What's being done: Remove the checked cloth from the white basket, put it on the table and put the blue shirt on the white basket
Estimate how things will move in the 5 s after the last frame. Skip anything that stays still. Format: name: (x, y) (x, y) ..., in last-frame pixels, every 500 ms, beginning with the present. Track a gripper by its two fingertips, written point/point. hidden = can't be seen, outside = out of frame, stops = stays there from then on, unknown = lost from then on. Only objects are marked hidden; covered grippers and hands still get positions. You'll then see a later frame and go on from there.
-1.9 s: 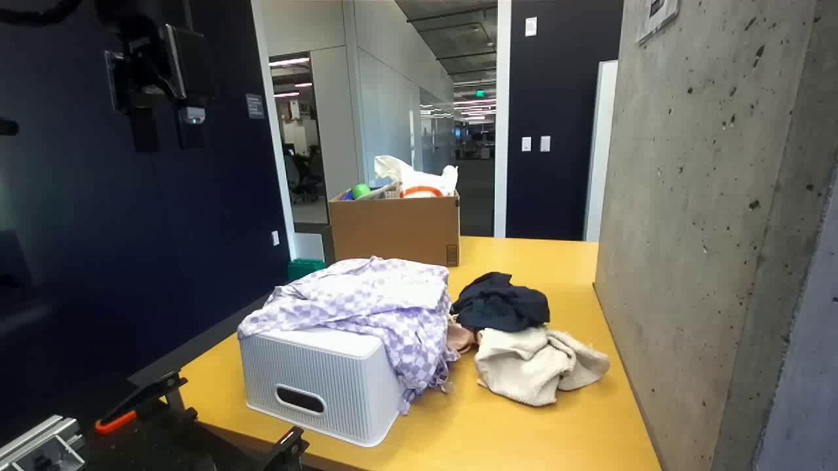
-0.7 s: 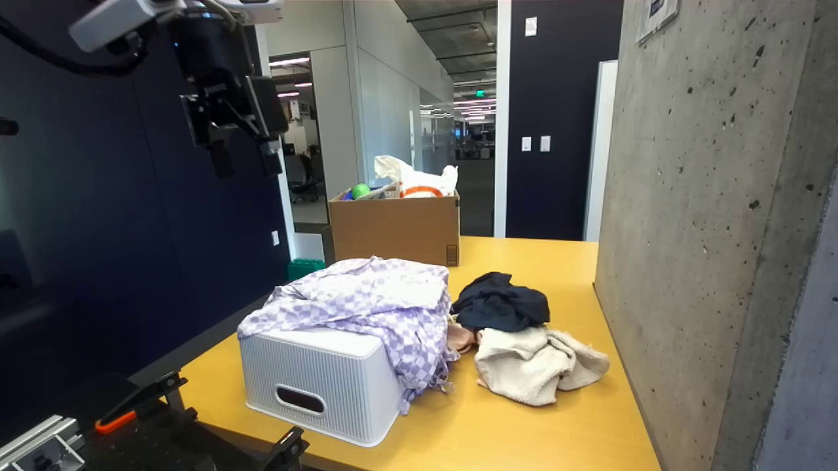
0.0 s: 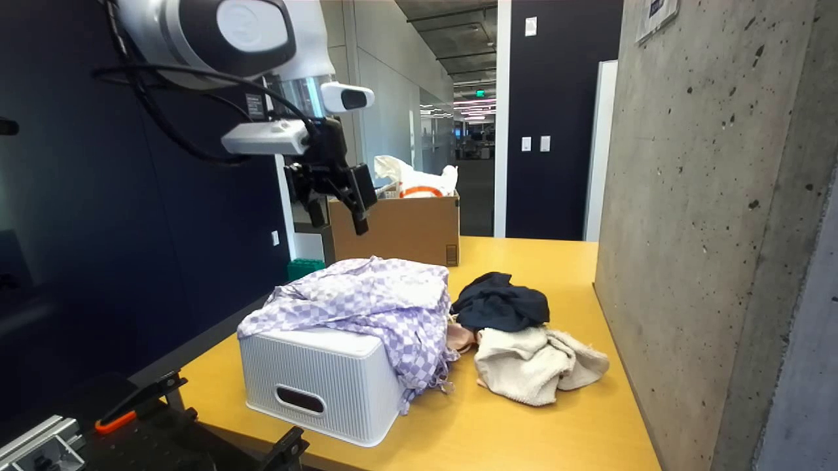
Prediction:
purple checked cloth: (371, 314) (371, 314) (371, 314) (372, 313) (381, 306) (398, 292) (443, 274) (445, 242) (385, 203) (297, 194) (224, 180)
gripper: (361, 232)/(321, 226) (381, 268)/(345, 260) (382, 285)/(349, 276) (377, 300)/(364, 296) (387, 279)/(387, 279) (432, 207)/(431, 206) (486, 149)/(484, 149) (469, 62)/(468, 63) (347, 7)/(346, 8) (242, 27)/(241, 28) (202, 12)/(201, 12)

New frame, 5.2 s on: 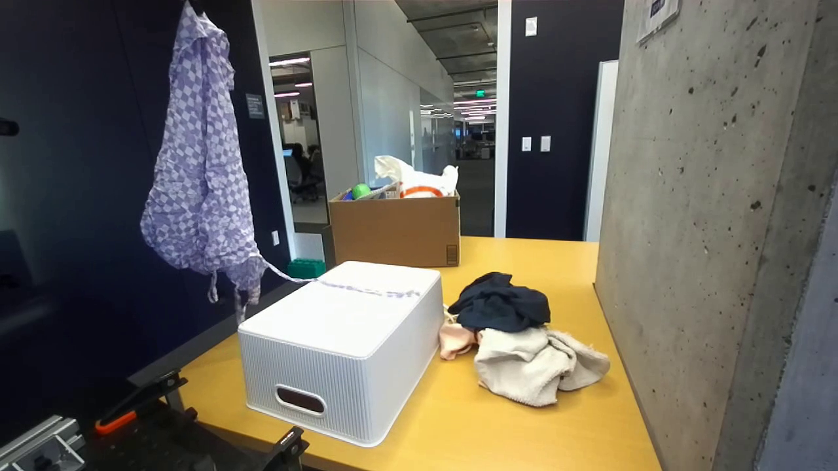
purple checked cloth: (200, 173) (281, 179) (348, 204) (342, 235) (326, 229) (329, 200) (342, 191) (367, 206) (384, 238) (368, 246) (367, 254)
gripper: (204, 12)/(203, 12) (290, 27)/(289, 27) (370, 74)/(369, 74) (347, 156)/(346, 156) (337, 144)/(336, 144) (362, 39)/(361, 40) (380, 21)/(379, 22) outside (386, 56)/(384, 57) (334, 69)/(333, 70) (334, 72)/(333, 73)

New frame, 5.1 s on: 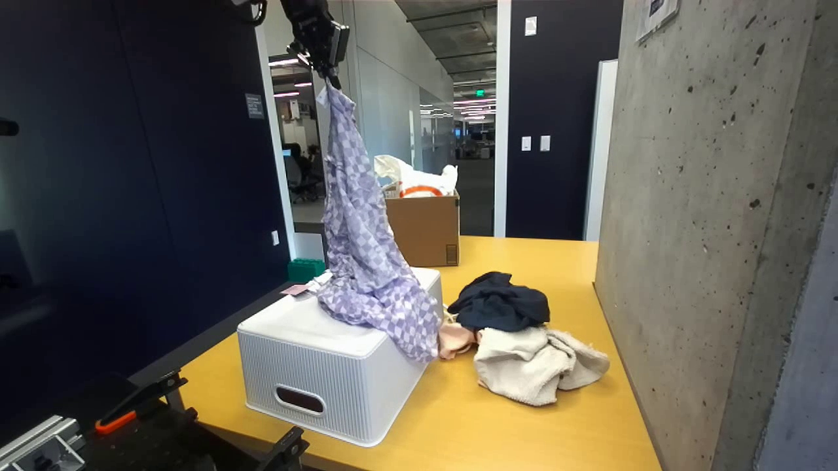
purple checked cloth: (368, 256) (371, 276) (374, 293) (376, 300) (376, 302) (376, 300) (376, 302) (379, 305) (391, 296) (410, 278) (429, 260)
gripper: (339, 88)/(338, 89) (329, 154)/(328, 154) (355, 215)/(354, 215) (358, 265)/(357, 265) (368, 270)/(357, 269) (377, 244)/(346, 242) (364, 267)/(327, 263) (368, 309)/(331, 302) (362, 312)/(339, 307) (357, 300)/(354, 299) (397, 238)/(397, 238)

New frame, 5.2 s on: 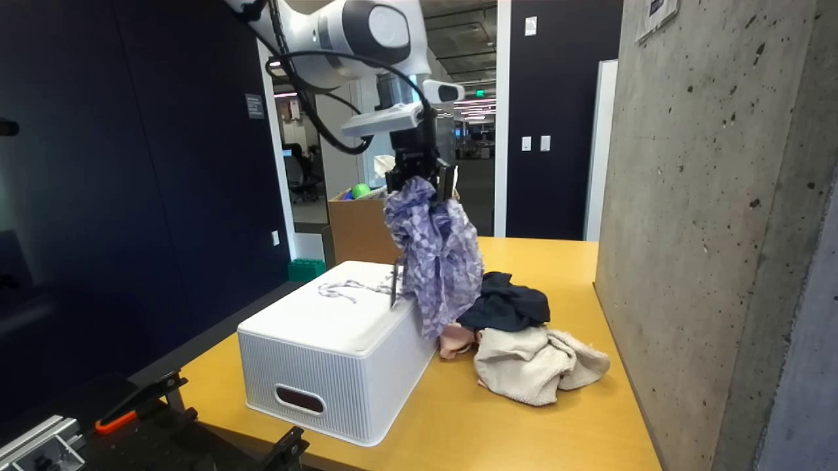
purple checked cloth: (436, 253) (507, 272) (493, 355) (484, 398) (474, 402) (466, 406) stops
gripper: (427, 220)/(427, 220) (493, 220)/(493, 220) (479, 314)/(479, 314) (470, 364)/(468, 363) (516, 308)/(489, 300) (537, 270)/(492, 258) (524, 283)/(480, 272) (525, 294)/(483, 286) (512, 289)/(475, 282) (509, 305)/(473, 297) (505, 325)/(470, 315)

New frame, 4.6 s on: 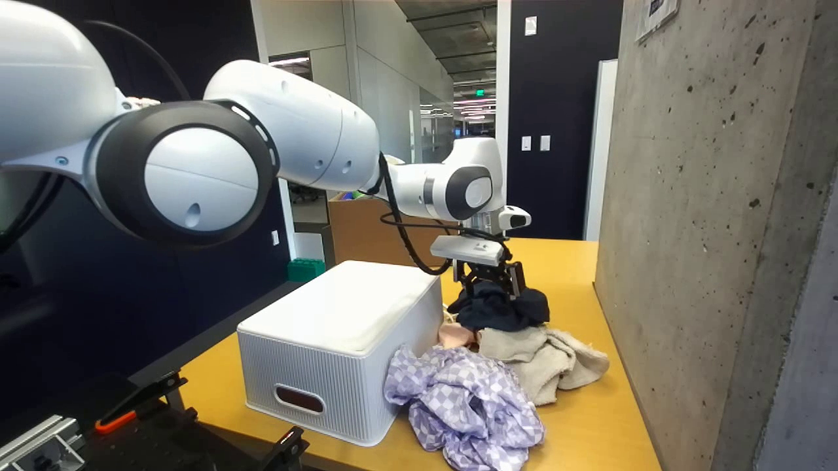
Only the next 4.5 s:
dark blue shirt: (500, 305) (500, 306) (500, 306) (500, 305) (502, 290) (483, 266) (426, 262) (393, 266) (359, 270) (333, 273)
gripper: (509, 309)/(472, 300) (504, 326)/(470, 317) (494, 329)/(481, 325) (496, 309)/(495, 309) (500, 253)/(499, 253) (448, 186)/(447, 186) (361, 186)/(360, 185) (314, 215)/(313, 215) (264, 199)/(262, 199) (227, 201)/(221, 199)

